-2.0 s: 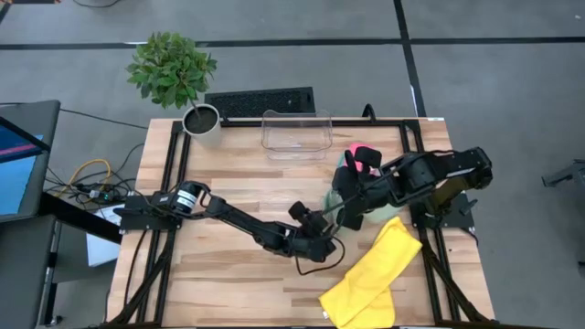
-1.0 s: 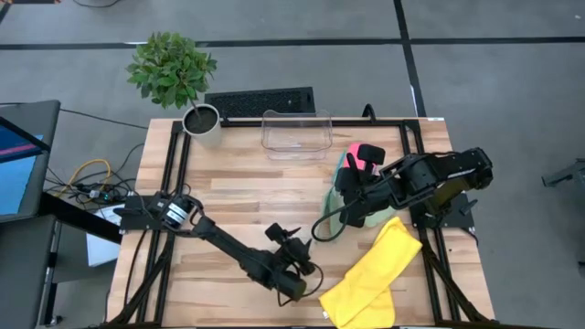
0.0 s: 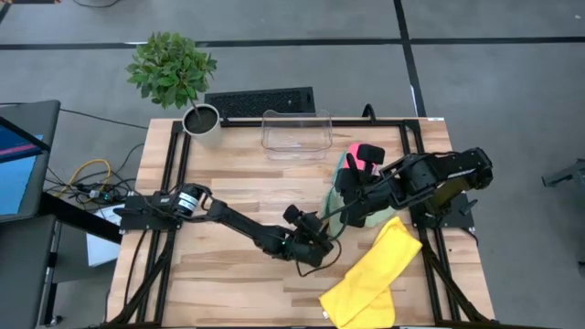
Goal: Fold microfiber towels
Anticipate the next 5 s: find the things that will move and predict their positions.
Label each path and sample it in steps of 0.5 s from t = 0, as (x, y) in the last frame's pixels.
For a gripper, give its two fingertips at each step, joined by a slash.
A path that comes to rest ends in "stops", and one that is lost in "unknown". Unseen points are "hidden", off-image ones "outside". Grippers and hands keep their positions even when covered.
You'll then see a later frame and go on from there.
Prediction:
light green microfiber towel: (353, 208) (323, 200) (293, 191) (271, 184) (275, 184) (280, 183) (287, 200) (294, 222) stops
robot's left gripper: (317, 212)/(328, 223) (315, 222)/(315, 223) (253, 187)/(253, 187) (211, 144)/(211, 144) (213, 120)/(213, 120) (225, 152)/(225, 152) (240, 235)/(240, 235) (237, 247)/(237, 247) (248, 220)/(248, 220) (253, 204)/(253, 204) (255, 203)/(255, 203)
robot's right gripper: (341, 183)/(341, 181) (340, 181)/(341, 180) (331, 183)/(332, 182) (327, 167)/(328, 166) (327, 127)/(328, 126) (325, 158)/(325, 157) (332, 243)/(332, 241) (335, 255)/(335, 253) (342, 235)/(342, 233) (344, 221)/(345, 219) (346, 221)/(347, 220)

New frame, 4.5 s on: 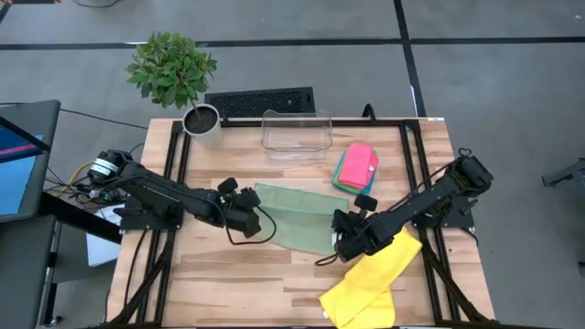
robot's left gripper: (253, 204)/(253, 204) (255, 203)/(255, 203) (257, 198)/(259, 203) (258, 201)/(260, 210) (261, 197)/(261, 206) (265, 185)/(264, 194) (262, 176)/(260, 185) (258, 178)/(257, 185) (255, 178)/(255, 179) (259, 175)/(259, 175) (262, 173)/(260, 182)
robot's right gripper: (344, 221)/(345, 219) (346, 221)/(347, 220) (346, 218)/(349, 213) (350, 209)/(356, 196) (349, 204)/(356, 191) (346, 210)/(353, 197) (346, 210)/(353, 197) (347, 210)/(353, 197) (345, 204)/(354, 192) (343, 199)/(352, 188) (343, 207)/(352, 195)

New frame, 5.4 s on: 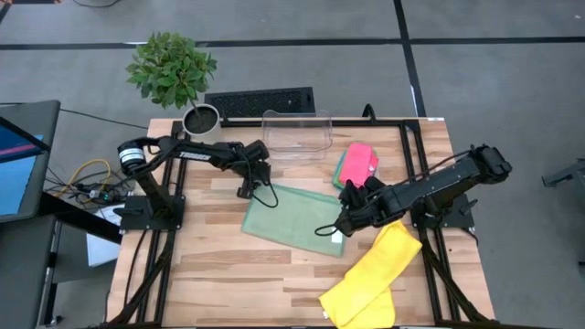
light green microfiber towel: (295, 218) (292, 215) (291, 214) (290, 214) (289, 213) stops
robot's left gripper: (261, 177)/(259, 185) (259, 176)/(259, 177) (258, 177)/(258, 177) (253, 178)/(253, 178) (250, 180)/(250, 180) (249, 179)/(249, 179) (249, 179)/(249, 179) (243, 174)/(243, 174) (248, 167)/(248, 167) (254, 169)/(254, 169) (252, 171)/(252, 171)
robot's right gripper: (342, 208)/(351, 196) (343, 210)/(351, 198) (342, 211)/(351, 200) (344, 207)/(349, 203) (344, 205)/(344, 204) (341, 197)/(341, 197) (336, 197)/(336, 196) (338, 200)/(338, 200) (338, 202)/(338, 201) (338, 200)/(340, 198) (332, 208)/(341, 201)

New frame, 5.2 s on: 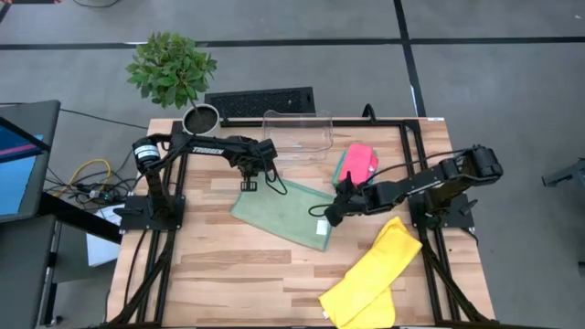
robot's left gripper: (252, 171)/(252, 171) (252, 171)/(252, 171) (246, 172)/(246, 172) (245, 168)/(245, 168) (248, 169)/(248, 169) (241, 164)/(242, 169) (264, 188)/(265, 190) (261, 210)/(261, 210) (260, 217)/(260, 217) stops
robot's right gripper: (331, 206)/(340, 200) (334, 202)/(337, 200) (336, 199)/(336, 199) (334, 191)/(335, 191) (335, 193)/(337, 192) (331, 193)/(335, 189) (309, 224)/(311, 221) (309, 237)/(310, 235) (305, 233)/(305, 233) (304, 239)/(305, 239) (296, 233)/(297, 233)

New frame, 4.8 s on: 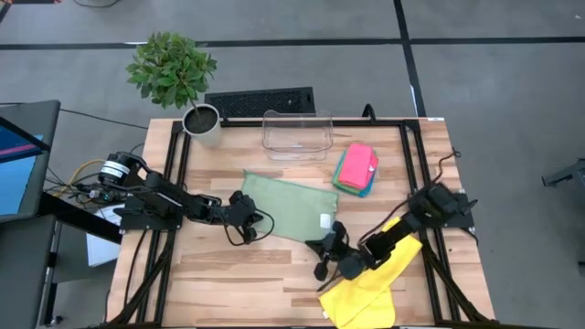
light green microfiber towel: (284, 207) (285, 210) (285, 210) (285, 210) (286, 213) (289, 221) (290, 222) (293, 224) (295, 226) stops
robot's left gripper: (261, 219)/(261, 219) (262, 222)/(262, 222) (272, 229)/(272, 229) (251, 224)/(251, 224) (251, 232)/(251, 232) (269, 255)/(269, 255) (270, 246)/(270, 246) stops
robot's right gripper: (304, 241)/(305, 240) (287, 238)/(287, 237) (291, 243)/(291, 243) (291, 243)/(291, 243) (299, 250)/(300, 250) (314, 258)/(314, 256) (334, 250)/(335, 249) (337, 251)/(337, 250) (334, 248)/(335, 246) (342, 258)/(343, 253) (344, 263)/(346, 252)

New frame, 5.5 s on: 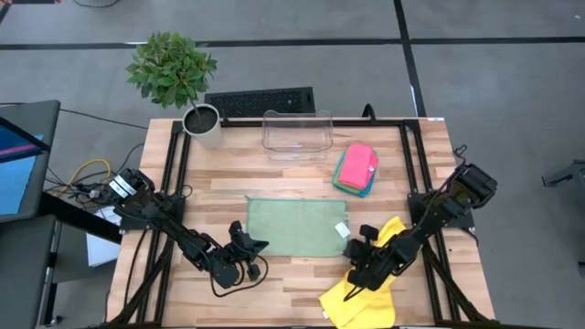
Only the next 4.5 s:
light green microfiber towel: (297, 228) (294, 228) (283, 229) (280, 231) (278, 233) (275, 233) stops
robot's left gripper: (269, 243)/(269, 243) (268, 243)/(268, 243) (268, 243)/(268, 243) (268, 242)/(268, 242) (267, 241)/(267, 241) (267, 241)/(267, 241) (267, 241)/(267, 241) (275, 244)/(275, 244) (286, 257)/(286, 257) (281, 258)/(281, 258)
robot's right gripper: (346, 254)/(347, 252) (331, 251)/(331, 251) (307, 250)/(307, 249) (298, 260)/(297, 259) (281, 261)/(281, 261) (276, 263)/(276, 262) (275, 266)/(274, 259) (277, 259)/(274, 246) (304, 241)/(303, 230) (298, 242)/(296, 231)

